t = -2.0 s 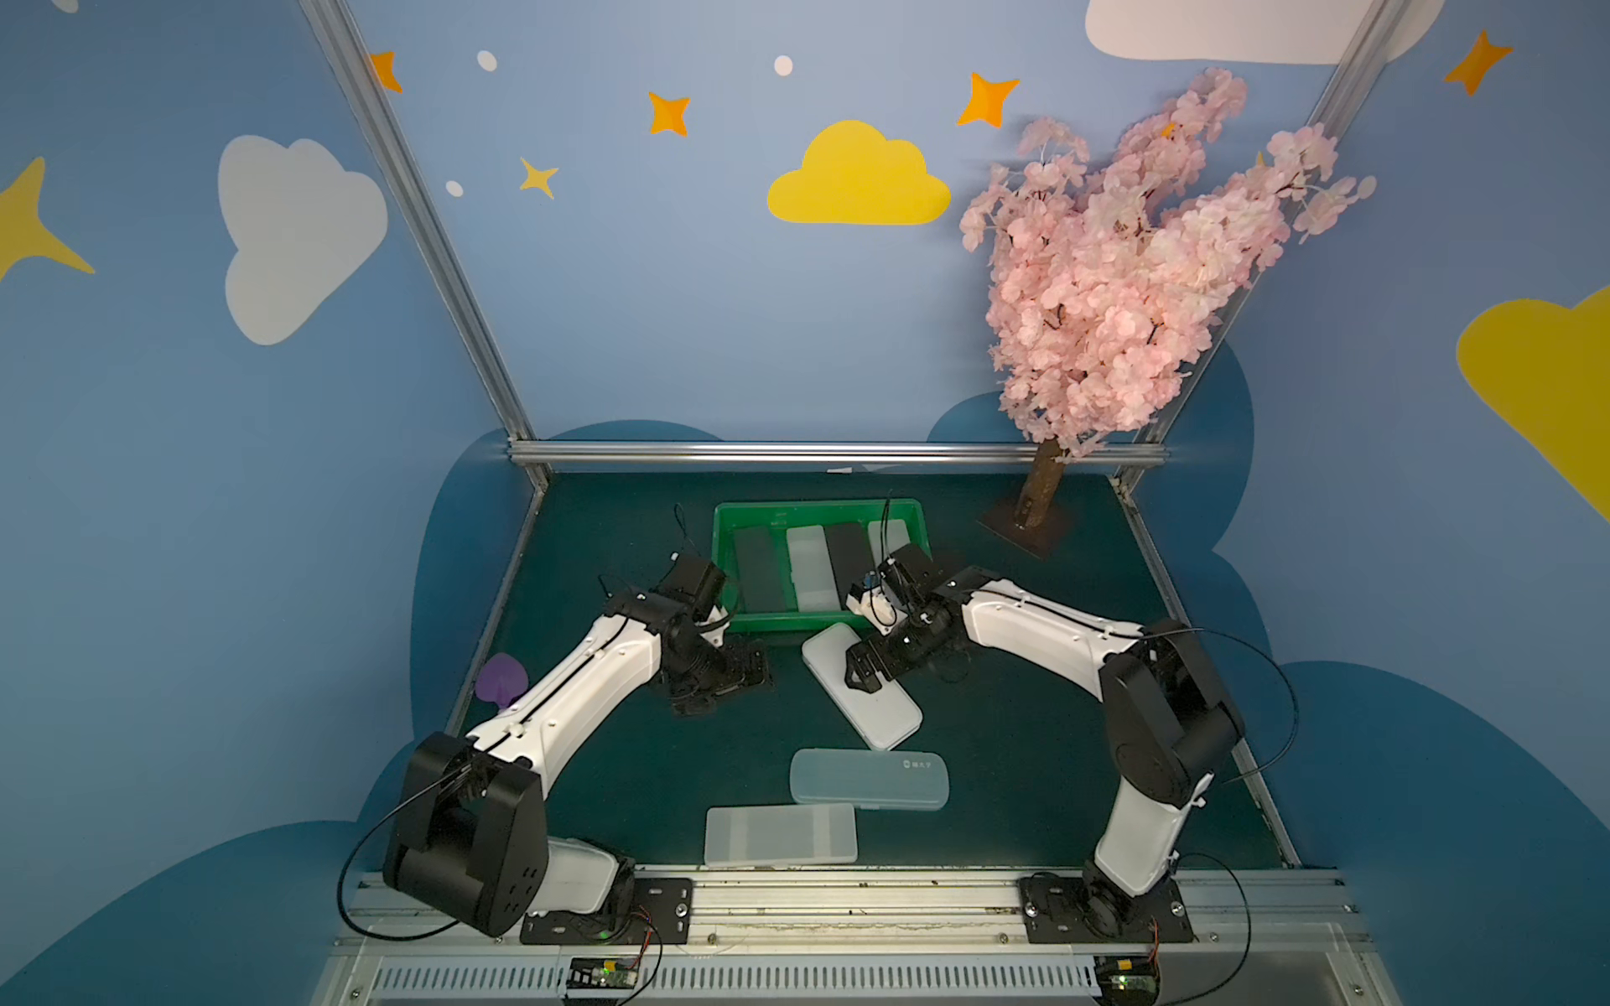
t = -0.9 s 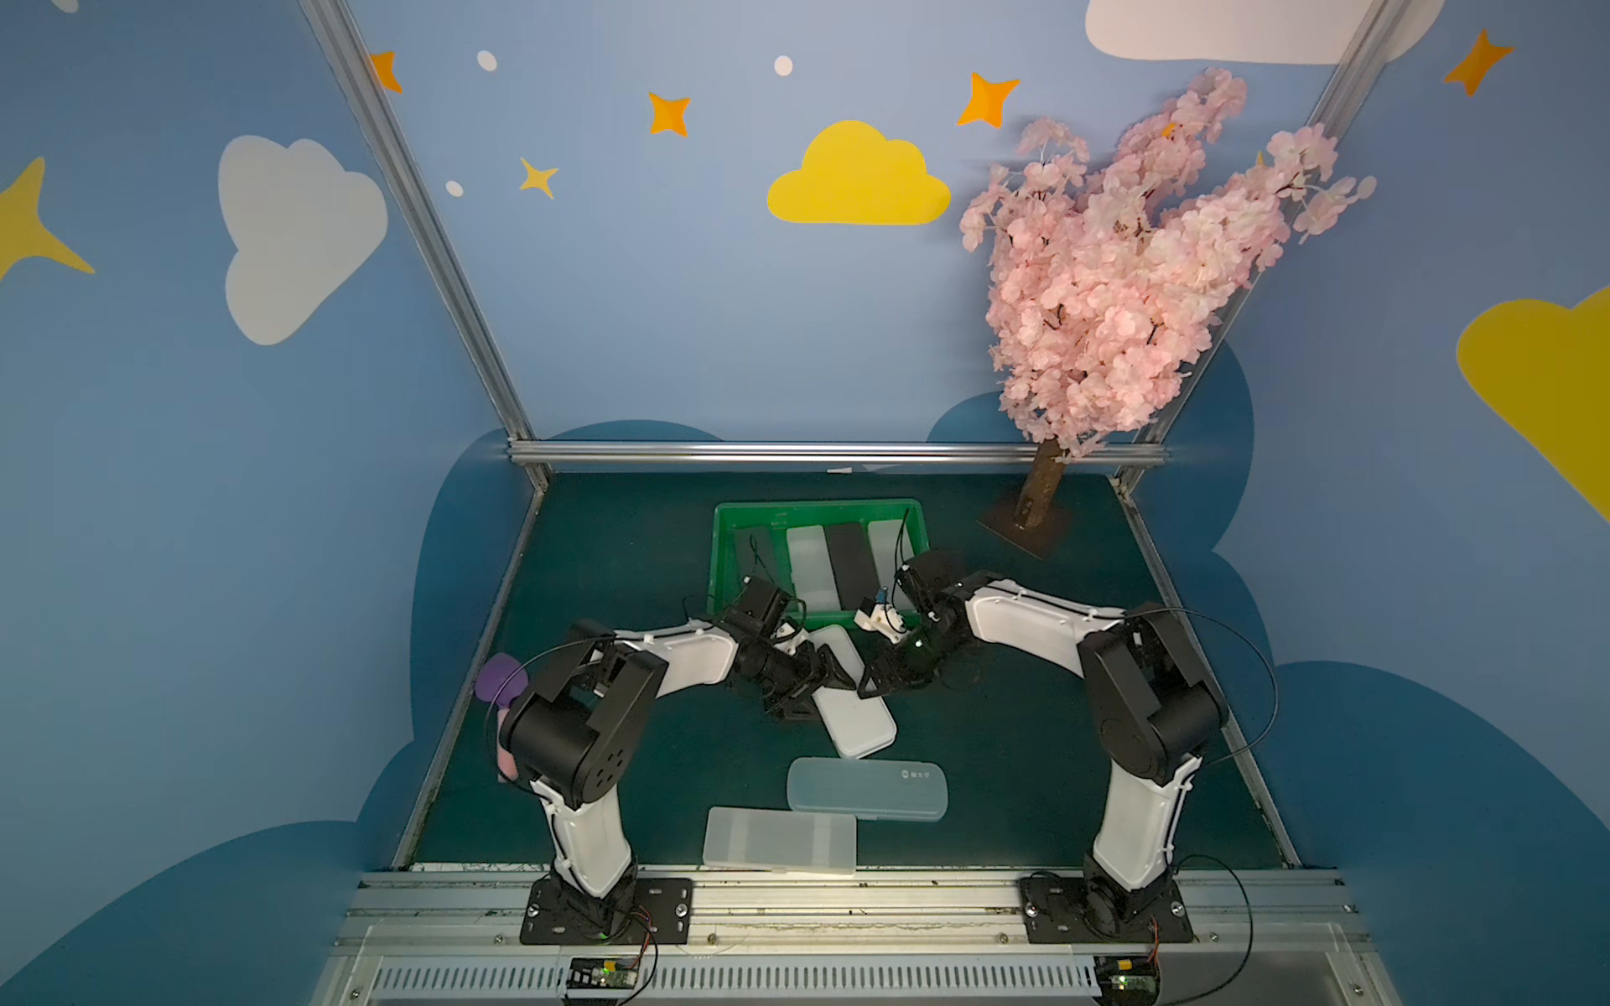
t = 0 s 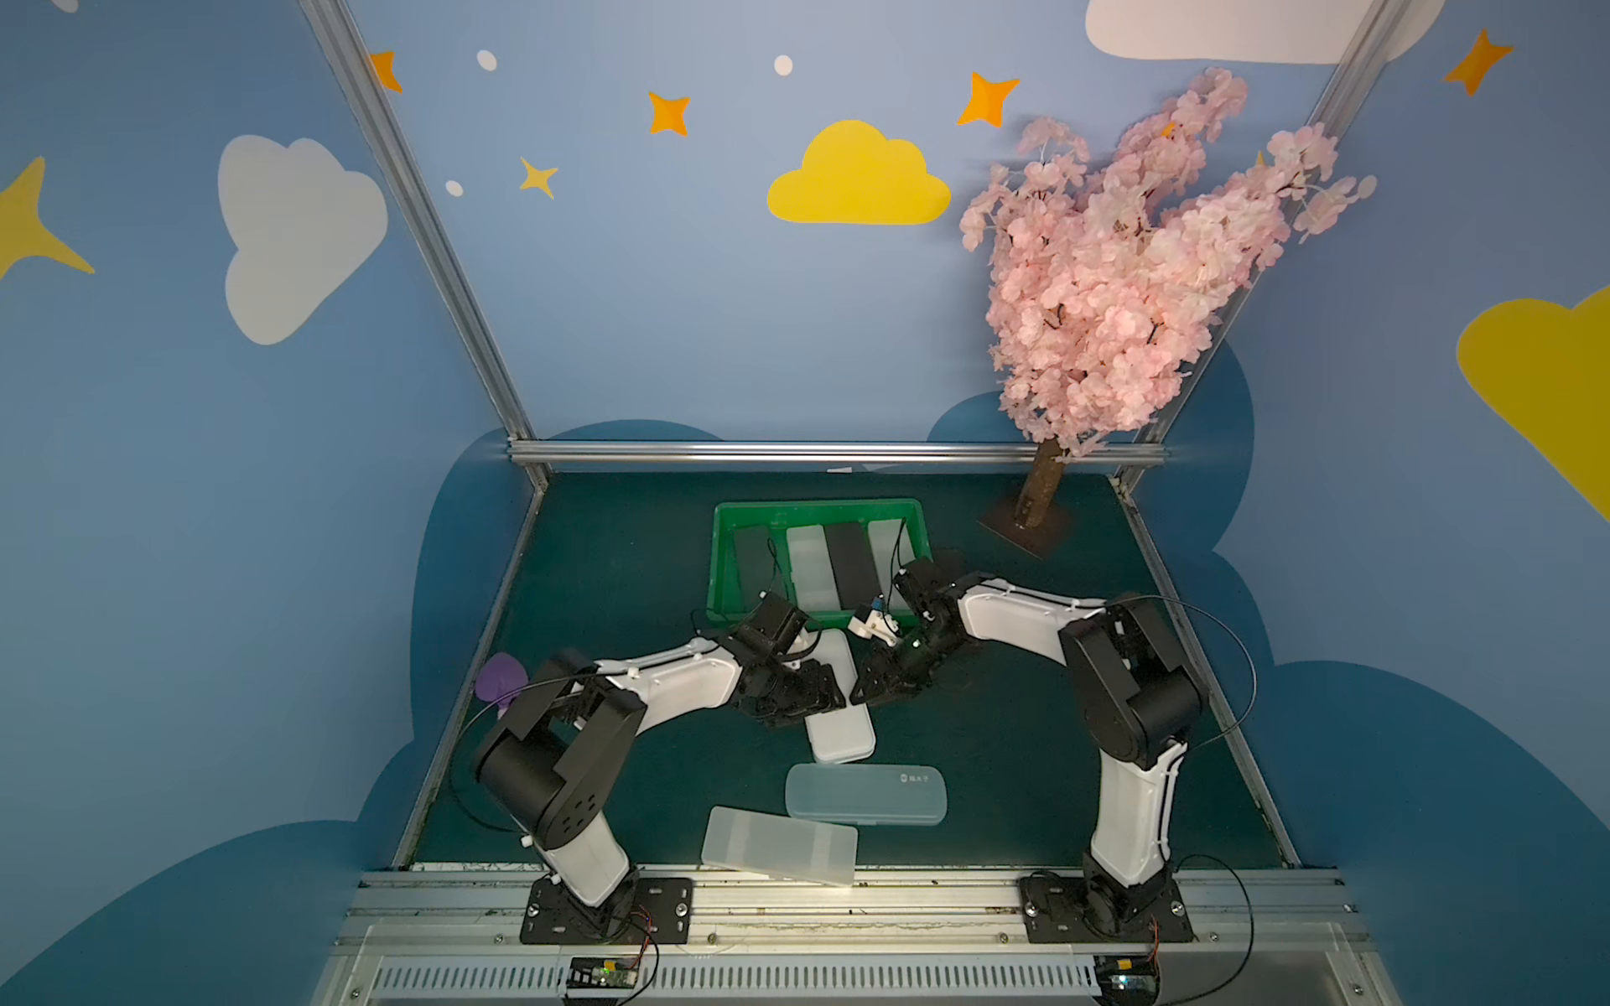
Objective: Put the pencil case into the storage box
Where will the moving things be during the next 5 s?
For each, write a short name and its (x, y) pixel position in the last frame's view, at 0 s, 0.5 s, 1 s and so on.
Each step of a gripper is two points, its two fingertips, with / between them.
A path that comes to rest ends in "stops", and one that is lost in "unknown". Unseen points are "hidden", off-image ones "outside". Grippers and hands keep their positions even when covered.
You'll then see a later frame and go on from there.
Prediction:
white pencil case: (833, 697) (831, 697) (830, 697) (830, 694) (830, 694) (825, 689) (813, 664) (808, 601) (870, 523) (899, 533) (897, 542)
robot's left gripper: (805, 713)/(843, 703) (805, 714)/(847, 706) (806, 711)/(835, 706) (804, 704)/(824, 700) (809, 706)/(826, 700) (807, 699)/(821, 695) (807, 698)/(819, 694) (785, 615)/(797, 611) (849, 529)/(858, 523) (878, 535)/(887, 530) (872, 553)/(881, 547)
robot's right gripper: (851, 703)/(862, 703) (852, 707)/(862, 708) (852, 708)/(860, 709) (849, 711)/(858, 712) (848, 711)/(857, 713) (845, 705)/(856, 707) (834, 665)/(847, 666) (898, 602)/(921, 600) (931, 612)/(955, 613) (951, 614)/(975, 617) (955, 613)/(980, 617)

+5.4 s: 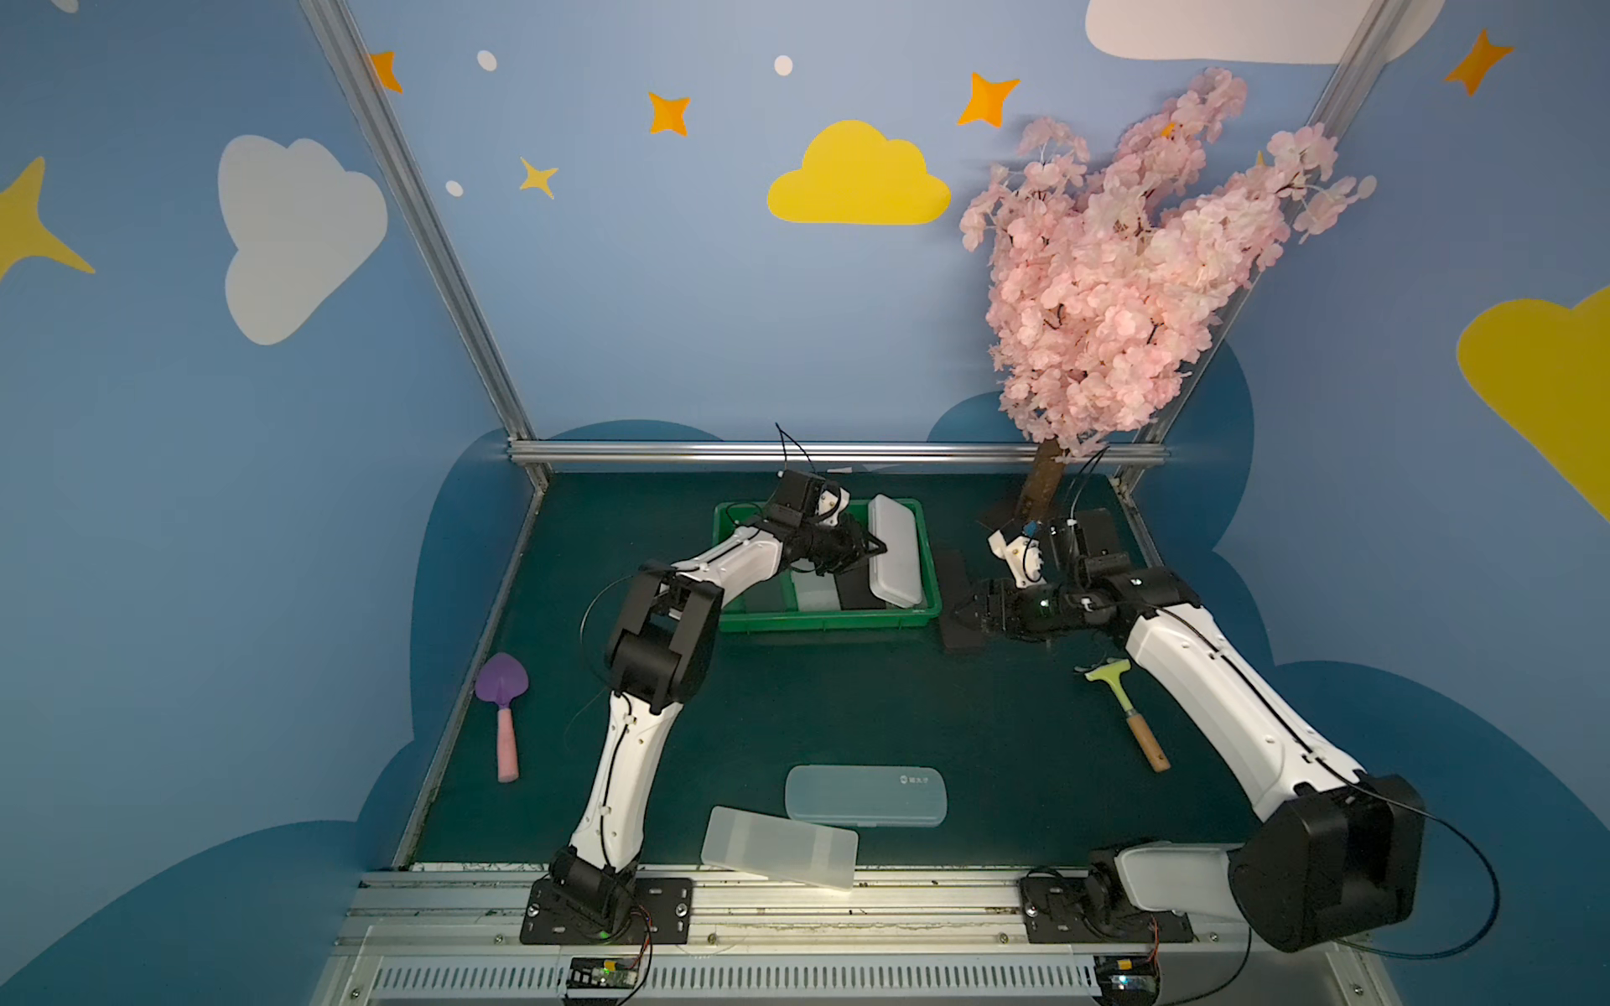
translucent blue pencil case: (865, 795) (865, 795) (865, 795) (865, 795) (865, 795) (863, 788) (859, 705) (838, 583) (818, 526) (838, 551) (833, 558)
robot's left gripper: (873, 553)/(882, 547) (857, 570)/(884, 556) (827, 519)/(864, 508) (713, 606)/(753, 587) (706, 632)/(747, 613) (705, 631)/(745, 612) (699, 631)/(739, 611) (677, 627)/(718, 603) (673, 643)/(714, 618) stops
robot's right gripper: (953, 613)/(983, 618) (952, 613)/(985, 619) (912, 682)/(945, 664) (887, 834)/(898, 769) (887, 831)/(887, 762) (877, 819)/(877, 759) (873, 766)/(881, 718) (830, 581)/(861, 546) (801, 541)/(841, 528) (818, 560)/(859, 558) (811, 564)/(858, 565)

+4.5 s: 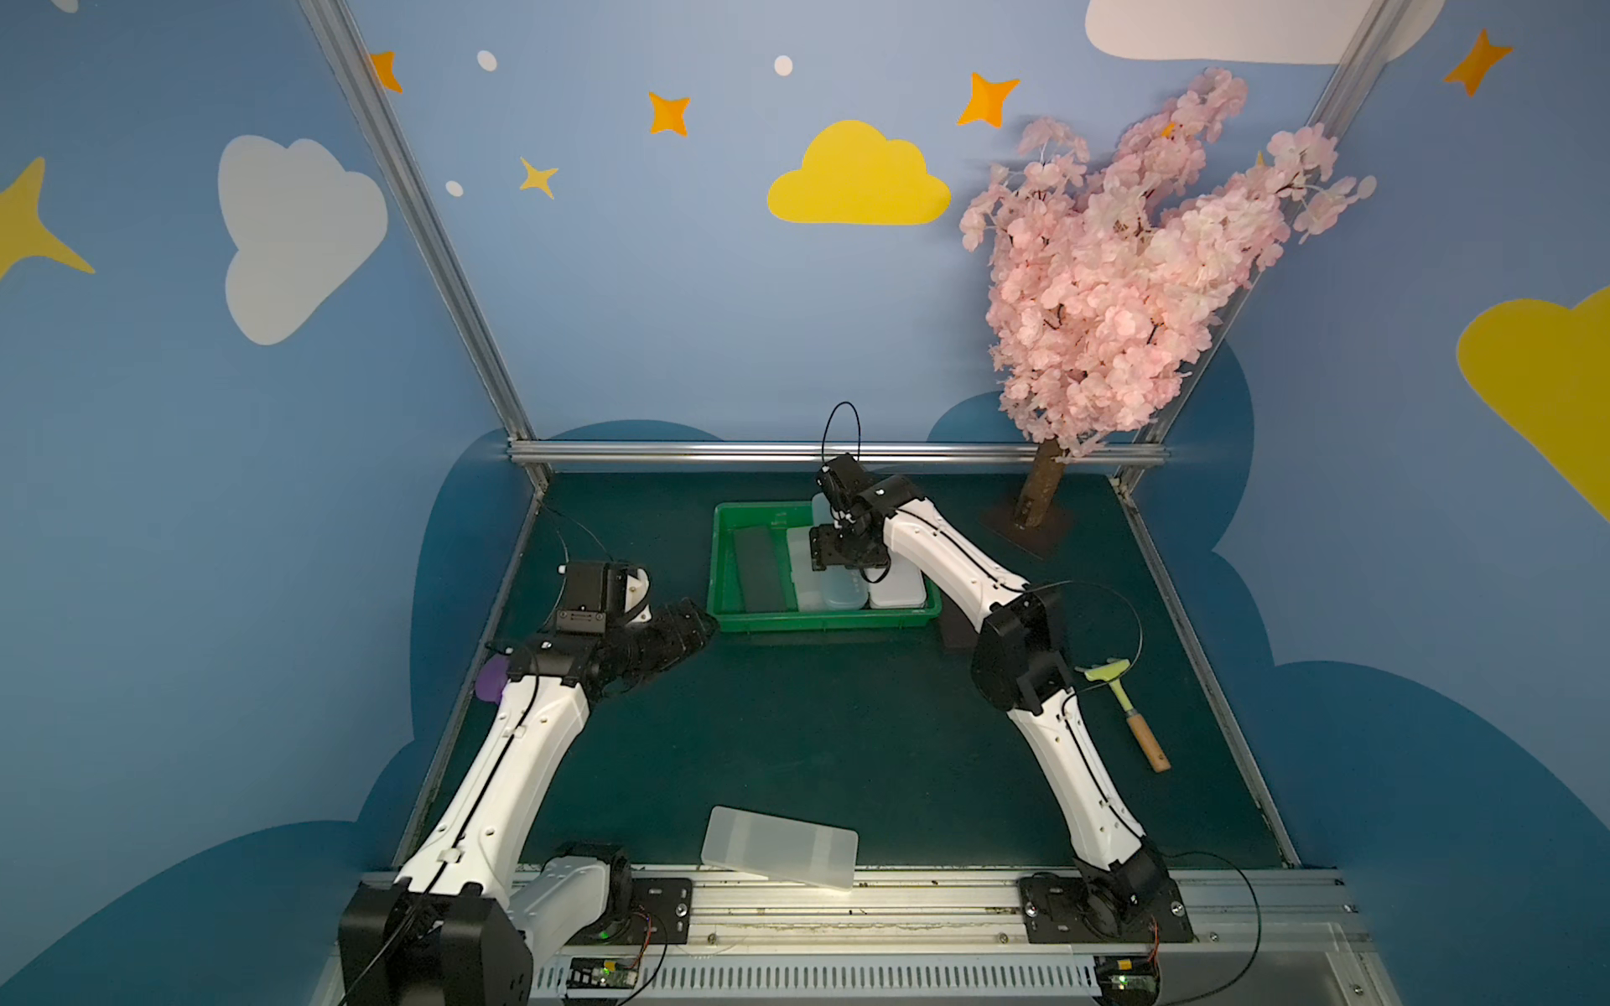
robot's left gripper: (673, 650)/(714, 624) (672, 654)/(713, 628) (683, 675)/(732, 664) (722, 704)/(772, 707) (784, 747)/(815, 799) (803, 799)/(811, 870) (828, 803)/(831, 877) (827, 814)/(829, 887) (823, 809)/(825, 883) stops
robot's right gripper: (818, 560)/(859, 558) (811, 564)/(858, 565) (825, 544)/(881, 527) (846, 708)/(880, 654) (932, 652)/(989, 622) (953, 659)/(1014, 634) (960, 658)/(1022, 635) (955, 661)/(1016, 639) stops

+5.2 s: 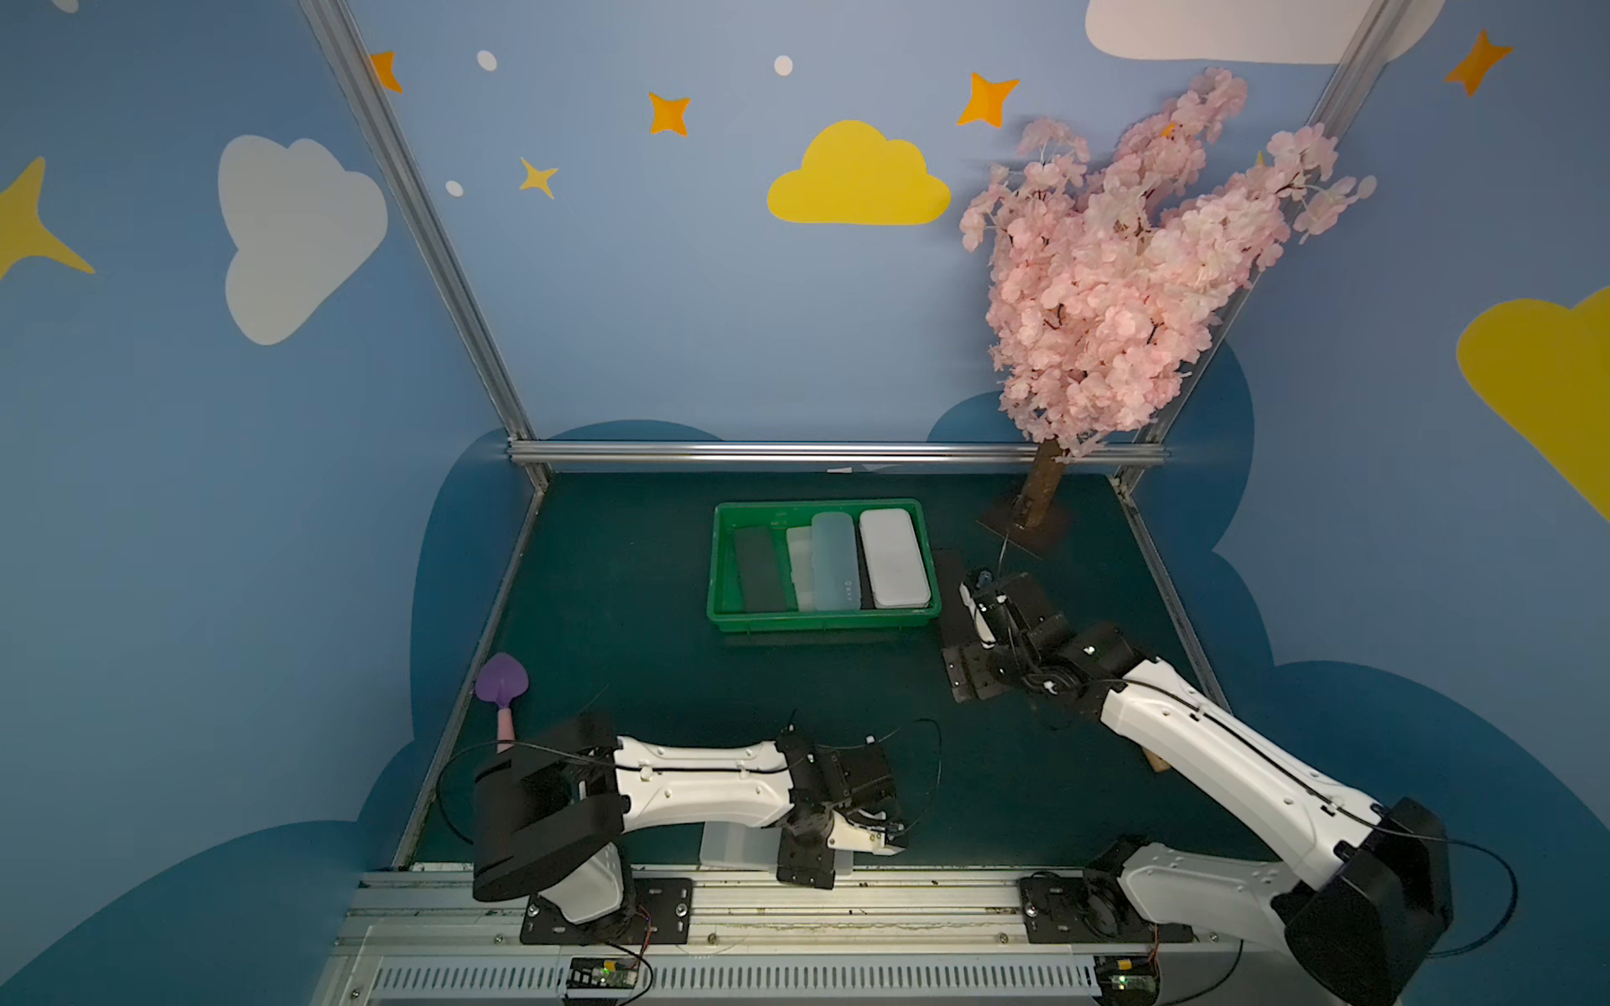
frosted clear pencil case: (777, 843) (772, 785) (765, 647) (766, 561) (770, 563) (777, 556) stops
robot's left gripper: (823, 810)/(814, 873) (809, 752)/(816, 795) (777, 591)/(811, 614) (740, 518)/(777, 520) (746, 535)/(781, 534) (753, 521)/(787, 518) (767, 543)/(800, 538) (773, 545)/(817, 538) (769, 546)/(803, 543) (766, 545)/(816, 541) (727, 497)/(790, 491)
robot's right gripper: (951, 663)/(1012, 644) (943, 661)/(1003, 641) (937, 652)/(996, 634) (919, 644)/(977, 629) (906, 631)/(962, 616) (902, 628)/(958, 614) (902, 628)/(956, 614) (912, 620)/(970, 612) (934, 615)/(993, 613) (965, 604)/(1026, 611) (963, 615)/(1019, 627)

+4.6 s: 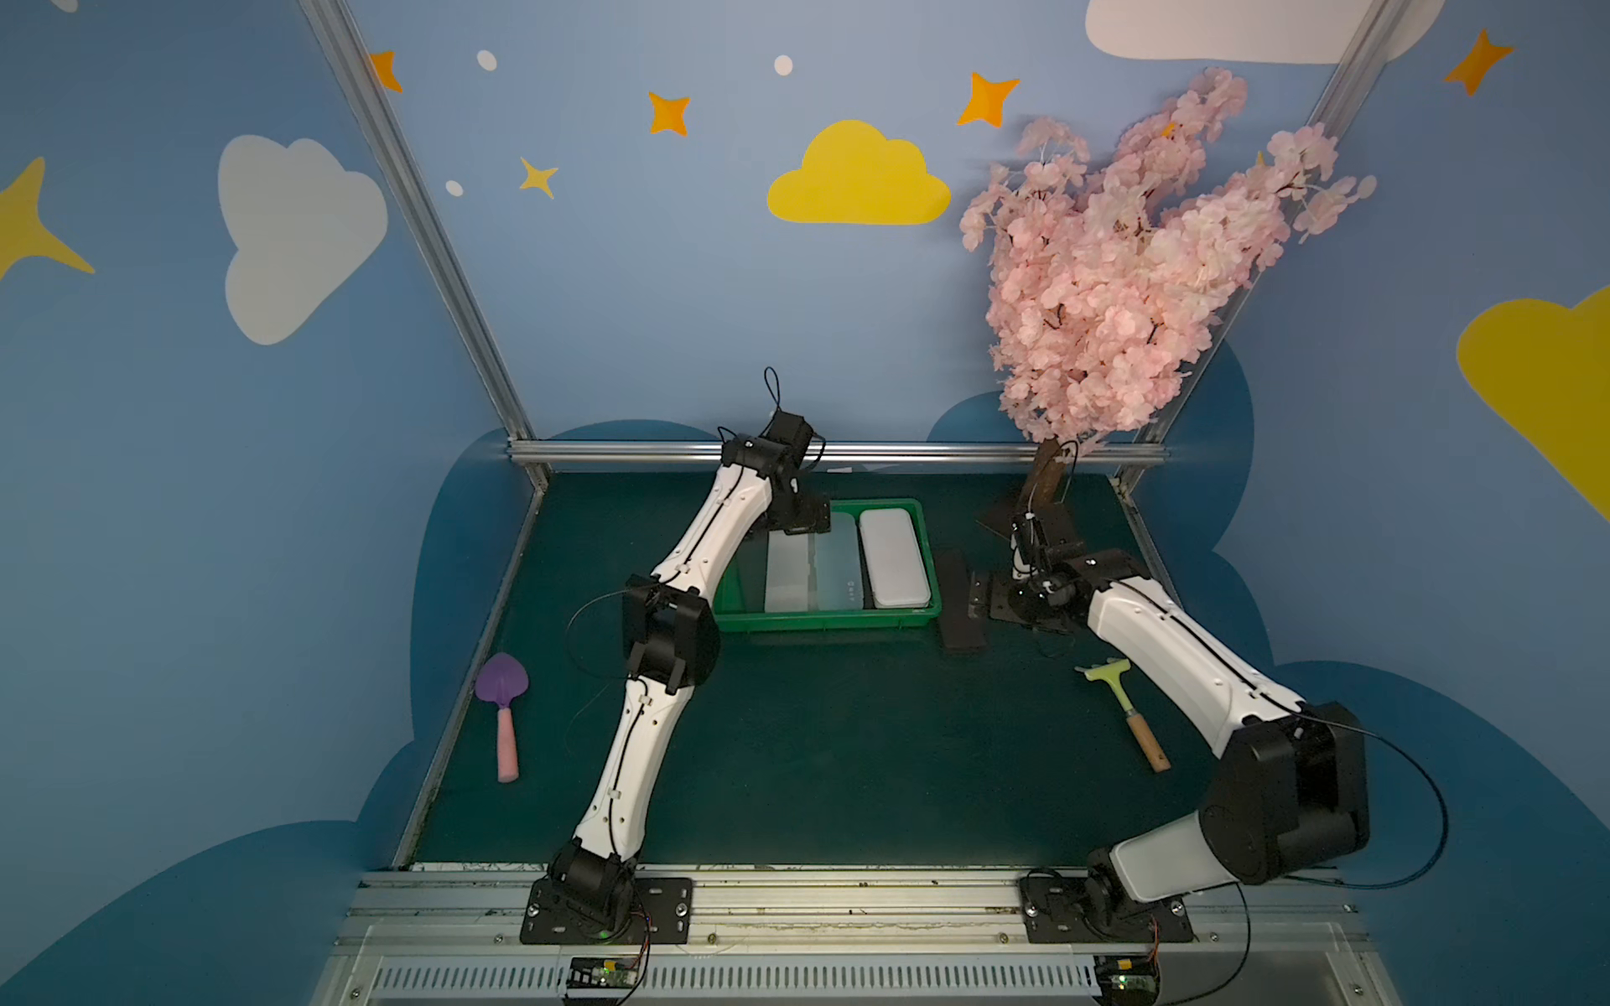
black pencil case: (956, 599) (956, 599) (956, 599) (956, 599) (956, 599) (966, 597) (974, 594) (951, 580) (841, 541) (761, 543) (738, 545)
robot's left gripper: (763, 533)/(817, 528) (714, 513)/(777, 508) (673, 553)/(739, 548) (664, 564)/(730, 559) (661, 561)/(728, 557) (661, 560)/(727, 557) (654, 557)/(720, 553) (635, 567)/(701, 559) (578, 594)/(647, 574) (570, 634)/(641, 611) (571, 645)/(641, 621)
robot's right gripper: (973, 602)/(1033, 612) (959, 619)/(1014, 630) (931, 637)/(984, 629) (929, 631)/(980, 615) (939, 645)/(990, 628) (941, 644)/(979, 638) (979, 643)/(1023, 641) (957, 636)/(1006, 628) (825, 593)/(869, 584) (743, 585)/(783, 578) (724, 583)/(763, 579)

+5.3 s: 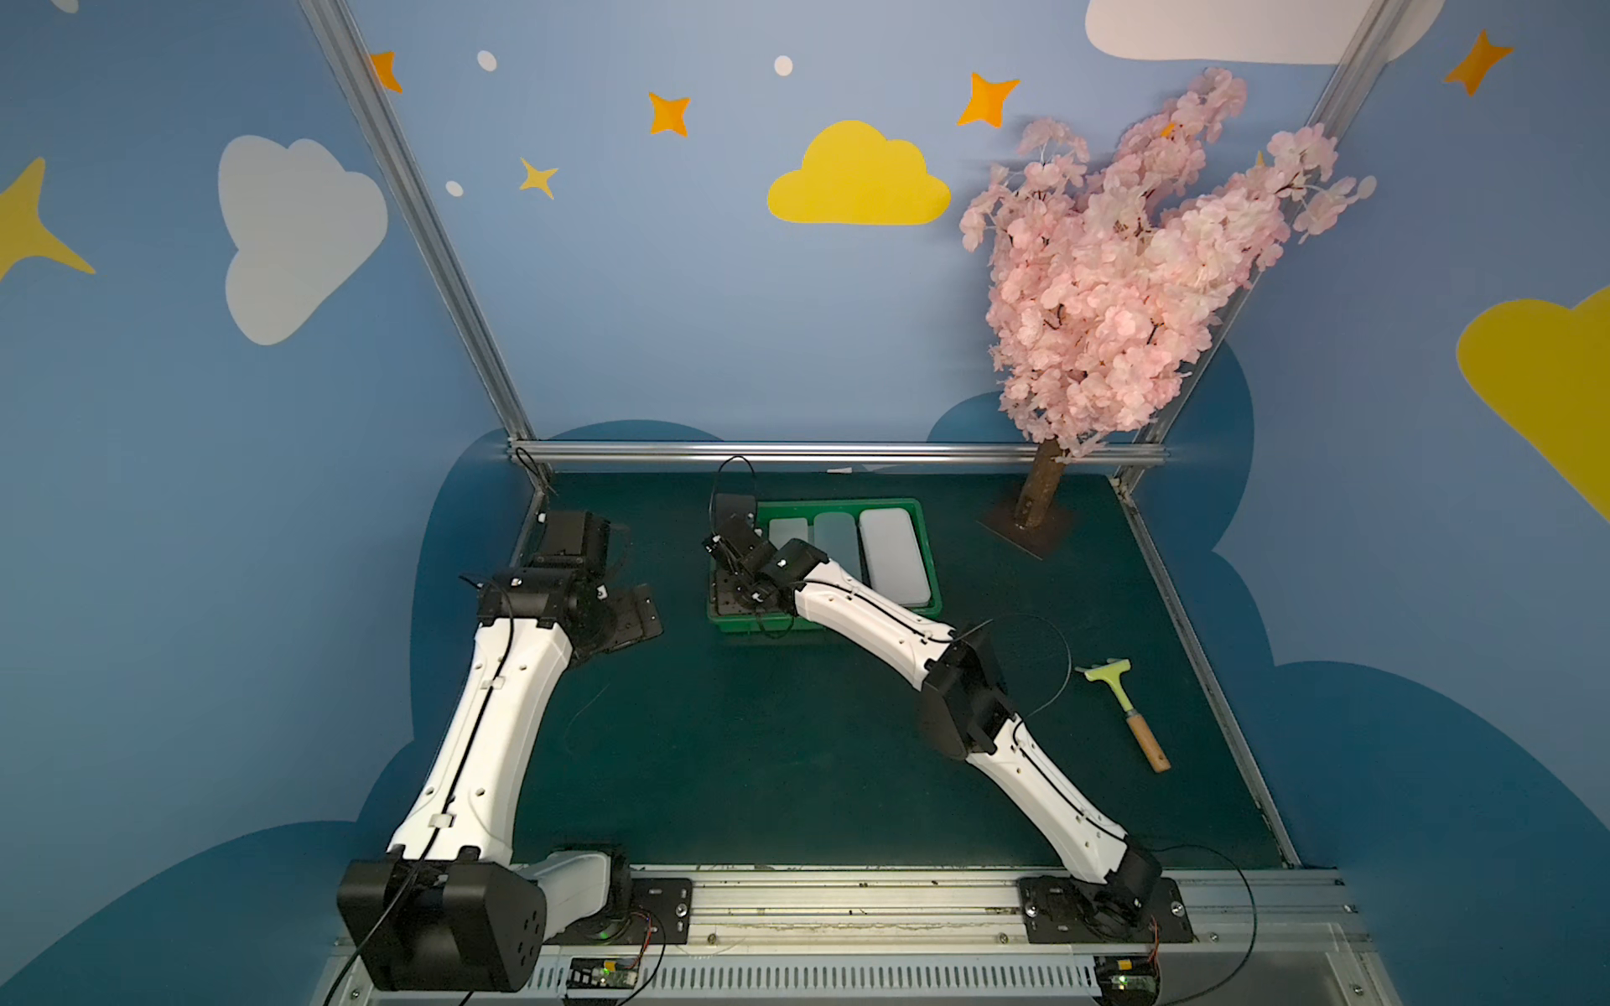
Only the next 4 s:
robot's left gripper: (574, 646)/(643, 622) (574, 647)/(643, 622) (573, 646)/(642, 621) (570, 635)/(637, 605) (570, 675)/(634, 651) (569, 671)/(631, 647) (590, 629)/(650, 613) (621, 619)/(679, 618) (619, 615)/(677, 614)
robot's right gripper: (716, 595)/(756, 593) (719, 601)/(760, 602) (716, 602)/(762, 601) (795, 553)/(854, 537) (1043, 625)/(1110, 627) (1033, 616)/(1092, 621) stops

